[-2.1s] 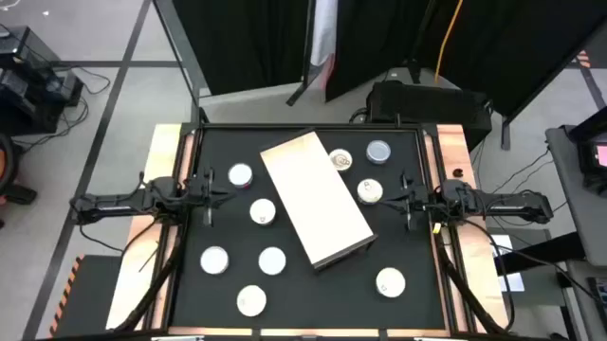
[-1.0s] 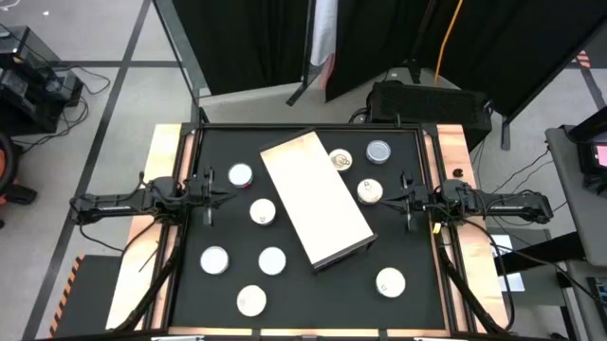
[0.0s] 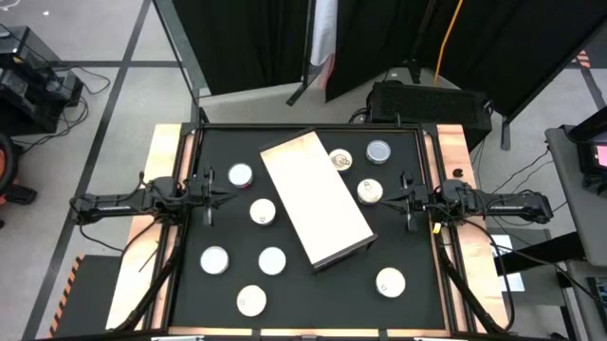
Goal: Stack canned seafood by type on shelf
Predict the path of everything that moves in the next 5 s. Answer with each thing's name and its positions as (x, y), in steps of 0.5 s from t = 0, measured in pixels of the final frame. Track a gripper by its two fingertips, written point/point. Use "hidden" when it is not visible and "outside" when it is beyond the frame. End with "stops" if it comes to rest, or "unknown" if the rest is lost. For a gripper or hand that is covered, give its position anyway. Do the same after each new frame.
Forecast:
left gripper: (236, 194)/(236, 194) (236, 194)/(236, 194) (236, 194)/(236, 194) (236, 194)/(236, 194) (236, 194)/(236, 194) (237, 194)/(237, 194) (237, 194)/(237, 194) (238, 194)/(238, 194) (238, 194)/(238, 194) (236, 192)/(236, 192) (219, 168)/(219, 168)
right gripper: (379, 202)/(379, 202) (379, 202)/(379, 202) (379, 202)/(379, 202) (379, 202)/(379, 202) (379, 202)/(379, 202) (386, 194)/(386, 194) (401, 173)/(401, 173) (410, 158)/(410, 158) (392, 164)/(392, 167) (372, 176)/(374, 184) (367, 177)/(368, 181)

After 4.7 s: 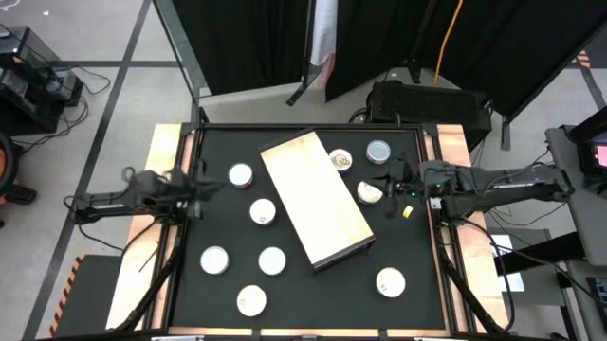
left gripper: (229, 184)/(229, 184) (213, 158)/(213, 158) (244, 192)/(244, 192) (256, 201)/(256, 201) (258, 209)/(258, 209) (258, 210)/(258, 210) (259, 210)/(259, 210) (264, 208)/(264, 208) stops
right gripper: (365, 179)/(366, 183) (369, 176)/(369, 179) (371, 175)/(371, 179) (369, 184)/(369, 186) (386, 188)/(386, 191) (399, 211)/(400, 215) (406, 241)/(407, 245) (396, 269)/(398, 274) (392, 272)/(394, 278) (388, 274)/(390, 282) (388, 277)/(389, 286)

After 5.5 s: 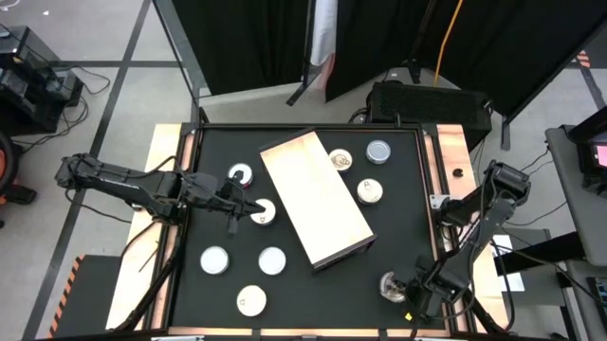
right gripper: (391, 279)/(392, 288) (398, 289)/(398, 295) (404, 295)/(403, 300) (398, 291)/(396, 305) (389, 285)/(398, 305) (389, 286)/(400, 306) (390, 286)/(399, 306) (391, 285)/(397, 307) (392, 285)/(396, 307) (382, 284)/(386, 305) (370, 282)/(373, 303)

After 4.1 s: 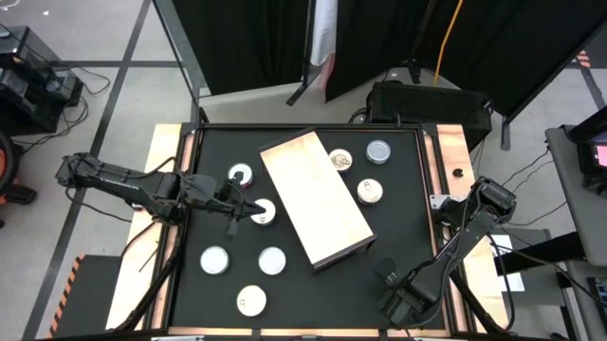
gold pull-tab can: hidden hidden hidden (352, 259) (340, 178) (326, 117) (303, 141) (297, 151) stops
left gripper: (267, 210)/(267, 210) (268, 209)/(268, 209) (269, 208)/(269, 208) (267, 205)/(267, 204) (260, 200)/(260, 195) (253, 194)/(252, 186) (251, 179)/(249, 172) (253, 171)/(251, 167) stops
right gripper: (393, 285)/(396, 307) (380, 284)/(383, 305) (367, 282)/(371, 303) (357, 248)/(359, 267) (349, 164)/(347, 183) (337, 103)/(332, 120) (312, 129)/(306, 139) (305, 140)/(298, 147) stops

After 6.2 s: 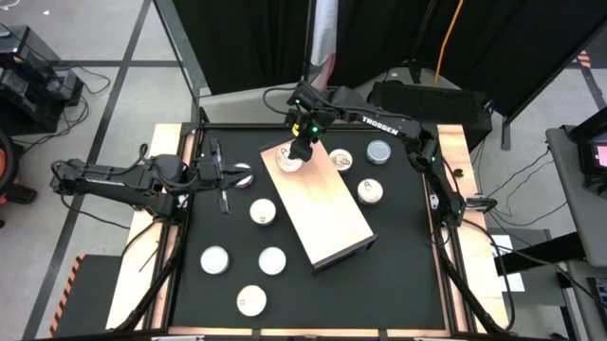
left gripper: (253, 172)/(252, 169) (253, 172)/(252, 169) (254, 170)/(253, 168) (243, 205)/(244, 196) (231, 239)/(234, 225) (220, 273)/(225, 254) (212, 274)/(222, 249) (210, 274)/(220, 249) (210, 275)/(218, 253) (212, 277)/(212, 255) (214, 276)/(206, 255)
right gripper: (298, 149)/(289, 157) (301, 150)/(291, 158) (344, 152)/(341, 163) (353, 181)/(350, 200) (362, 211)/(359, 238) (371, 241)/(367, 276) (368, 228)/(368, 263) stops

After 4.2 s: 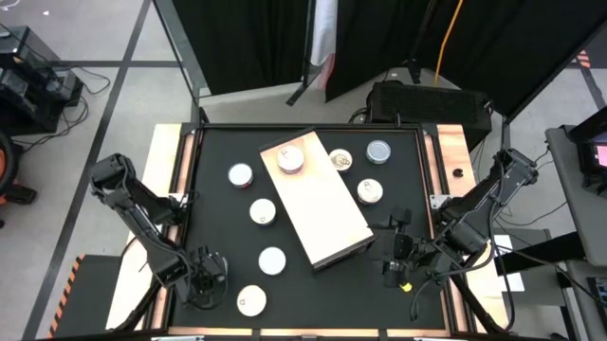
silver can: (214, 264) (214, 263) (214, 262) (214, 261) (213, 258) (211, 253) (211, 251) (211, 251) (211, 251) (216, 249) (222, 246)
left gripper: (211, 277)/(217, 255) (213, 277)/(208, 256) (214, 276)/(206, 255) (215, 274)/(207, 254) (215, 275)/(207, 256) (215, 277)/(205, 261) (211, 273)/(206, 254) (207, 264)/(211, 238) (209, 263)/(214, 240) (214, 262)/(221, 239) (217, 260)/(226, 238)

